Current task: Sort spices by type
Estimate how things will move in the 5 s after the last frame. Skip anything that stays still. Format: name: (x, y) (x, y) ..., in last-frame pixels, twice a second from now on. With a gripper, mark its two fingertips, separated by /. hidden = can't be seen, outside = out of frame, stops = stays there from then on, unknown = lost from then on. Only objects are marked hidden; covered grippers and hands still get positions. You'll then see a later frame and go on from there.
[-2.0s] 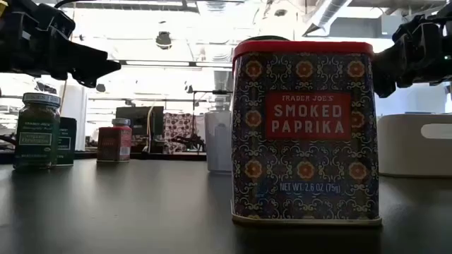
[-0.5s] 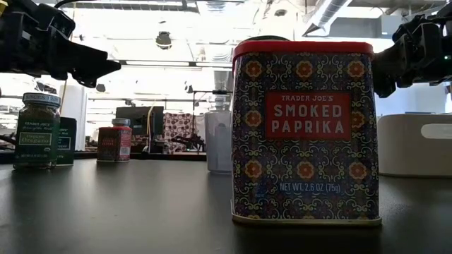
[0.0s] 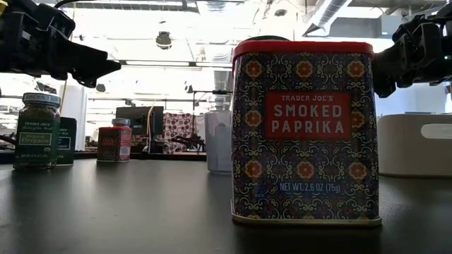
robot's right gripper: (340, 82)/(334, 95) (340, 82)/(334, 95) (340, 82)/(334, 95) (340, 82)/(334, 95) (340, 82)/(334, 95) (340, 82)/(334, 95) (340, 82)/(334, 95) (340, 81)/(334, 93) (340, 80)/(334, 93) (344, 62)/(337, 78) (348, 36)/(352, 51)

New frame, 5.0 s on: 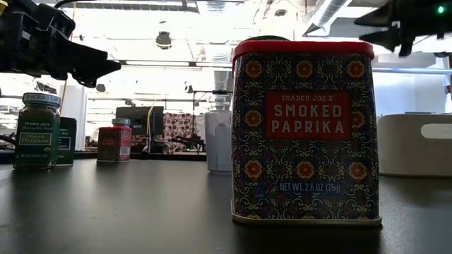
robot's right gripper: (348, 36)/(352, 51) (334, 28)/(351, 34) (332, 68)/(353, 72) (326, 110)/(348, 113) (329, 126)/(352, 127) (335, 137)/(357, 135) (339, 140)/(360, 136) (337, 148)/(359, 144) (335, 147)/(357, 144) (336, 153)/(358, 150) (339, 153)/(354, 151)

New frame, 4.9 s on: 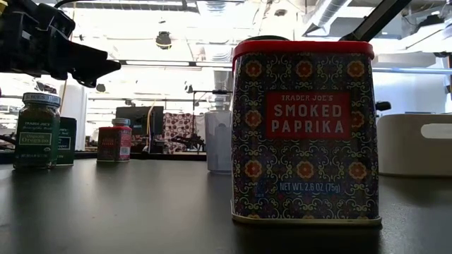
robot's right gripper: (337, 153)/(355, 151) (342, 150)/(352, 149) (336, 110)/(345, 110) (343, 85)/(348, 86) (357, 101)/(353, 101) (358, 131)/(352, 128) (361, 141)/(354, 139) (359, 149)/(352, 146) (353, 147)/(347, 144) stops

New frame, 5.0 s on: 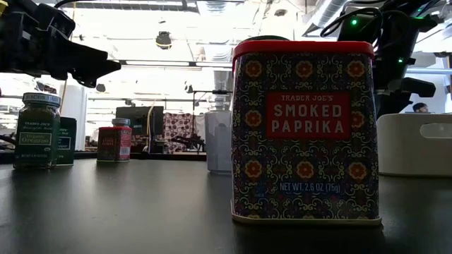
robot's left gripper: (115, 73)/(103, 66) (115, 73)/(103, 66) (115, 73)/(103, 66) (115, 73)/(103, 66) (115, 73)/(104, 67) (120, 77)/(115, 63) (125, 61)/(127, 50) (147, 37)/(151, 28) (152, 48)/(157, 39) (149, 54)/(158, 40) (148, 57)/(158, 46)
robot's right gripper: (355, 148)/(346, 144) (356, 141)/(347, 137) (356, 120)/(349, 119) (340, 87)/(344, 93) (319, 55)/(324, 65) (343, 76)/(349, 83) (338, 82)/(343, 86) (336, 85)/(341, 89) (335, 85)/(340, 89) (332, 83)/(337, 86) (332, 82)/(336, 86)

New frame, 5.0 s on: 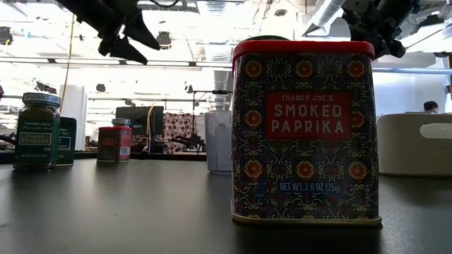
green-labelled spice jar with silver lid: (121, 139) (121, 139) (121, 139) (121, 139) (121, 139) (121, 139) (121, 139) (122, 139) (122, 139) (129, 136) (142, 127)
robot's left gripper: (148, 57)/(158, 46) (137, 64)/(148, 58) (129, 69)/(141, 66) (137, 82)/(136, 82) (128, 110)/(122, 110) (121, 115)/(112, 114) (125, 116)/(115, 116) (124, 116)/(117, 116) (123, 116)/(117, 116) (129, 112)/(123, 112) (144, 103)/(138, 103)

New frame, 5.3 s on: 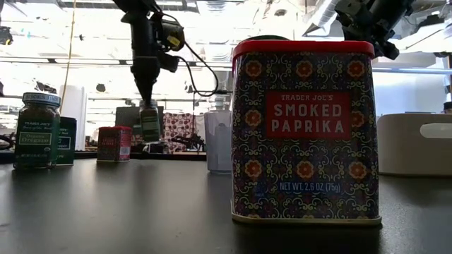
green-labelled spice jar with silver lid: (150, 121) (178, 112) (206, 102) (223, 97) hidden hidden hidden hidden hidden hidden hidden
robot's left gripper: (146, 100)/(146, 99) (151, 96)/(155, 95) (194, 71)/(198, 69) (222, 90)/(222, 89) (224, 113)/(223, 114) (222, 120)/(221, 122) stops

